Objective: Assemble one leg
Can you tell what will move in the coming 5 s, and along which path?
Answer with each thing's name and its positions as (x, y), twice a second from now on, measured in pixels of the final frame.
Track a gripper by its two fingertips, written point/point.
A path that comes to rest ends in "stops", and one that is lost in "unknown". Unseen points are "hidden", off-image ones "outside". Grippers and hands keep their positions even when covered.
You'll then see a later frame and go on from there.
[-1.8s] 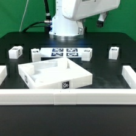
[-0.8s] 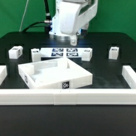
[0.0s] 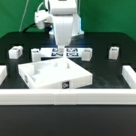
white square tabletop: (55, 74) (55, 74) (55, 74) (54, 74) (52, 75) (52, 75) (67, 76) (88, 76) (100, 77) (101, 78) (101, 78)
robot gripper: (61, 54)/(60, 44) (57, 57)/(54, 47) (52, 66)/(46, 55) (50, 70)/(47, 61) (50, 68)/(49, 65) (53, 68)/(52, 65) (70, 68)/(70, 65) (90, 68)/(89, 65) (102, 69)/(101, 65) (102, 71)/(101, 66) (102, 69)/(100, 59)

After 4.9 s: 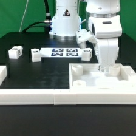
robot gripper: (103, 72)/(100, 63) (100, 57)/(98, 47) (97, 49)/(98, 39) (93, 50)/(101, 40) (90, 51)/(108, 45) (91, 48)/(114, 47) (99, 46)/(121, 48) (99, 46)/(122, 49) (100, 48)/(122, 50) (100, 49)/(122, 51) (101, 51)/(123, 53)

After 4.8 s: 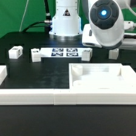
white table leg with tags: (114, 53) (114, 53) (114, 53) (113, 51) (113, 41) (116, 39) (113, 37) (115, 38) (116, 39) (118, 40) (121, 46)
robot gripper: (101, 50)/(123, 52) (102, 52)/(123, 54) (106, 53)/(120, 54) (108, 51)/(118, 52) (109, 41)/(119, 41) (111, 38)/(121, 38) (109, 36)/(120, 35) (109, 36)/(121, 35) (110, 37)/(121, 35) (111, 38)/(123, 36) (114, 43)/(127, 41)

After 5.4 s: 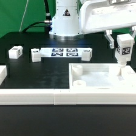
white table leg with tags: (124, 50) (125, 58) (125, 66) (125, 68) (125, 69) (125, 69) stops
robot gripper: (116, 48)/(131, 45) (116, 56)/(132, 53) (116, 63)/(133, 61) (115, 66)/(134, 63) (114, 68)/(135, 64) (112, 70)/(135, 65) (110, 66)/(135, 62) (110, 66)/(135, 61) (112, 67)/(135, 62) (117, 67)/(133, 63) (118, 66)/(132, 64)

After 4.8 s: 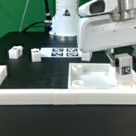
white table leg with tags: (124, 69) (125, 70) (125, 70) (126, 70) (127, 70) (127, 70) (127, 70) (126, 70) (126, 70) (127, 71) (127, 71)
robot gripper: (118, 67)/(132, 63) (117, 66)/(132, 66) (117, 64)/(129, 67) (116, 65)/(131, 68) (113, 68)/(135, 68) (115, 71)/(135, 66) (121, 70)/(135, 68) (118, 69)/(133, 70) (117, 68)/(132, 72) (114, 69)/(135, 72) (115, 67)/(135, 67)

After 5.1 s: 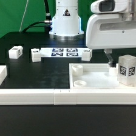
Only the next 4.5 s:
robot gripper: (115, 67)/(135, 66) (118, 69)/(135, 62) (123, 68)/(135, 64) (123, 67)/(133, 66) (121, 67)/(131, 68) (119, 66)/(130, 71) (118, 65)/(131, 71) (115, 65)/(135, 70) (114, 67)/(135, 67) (111, 70)/(135, 66)

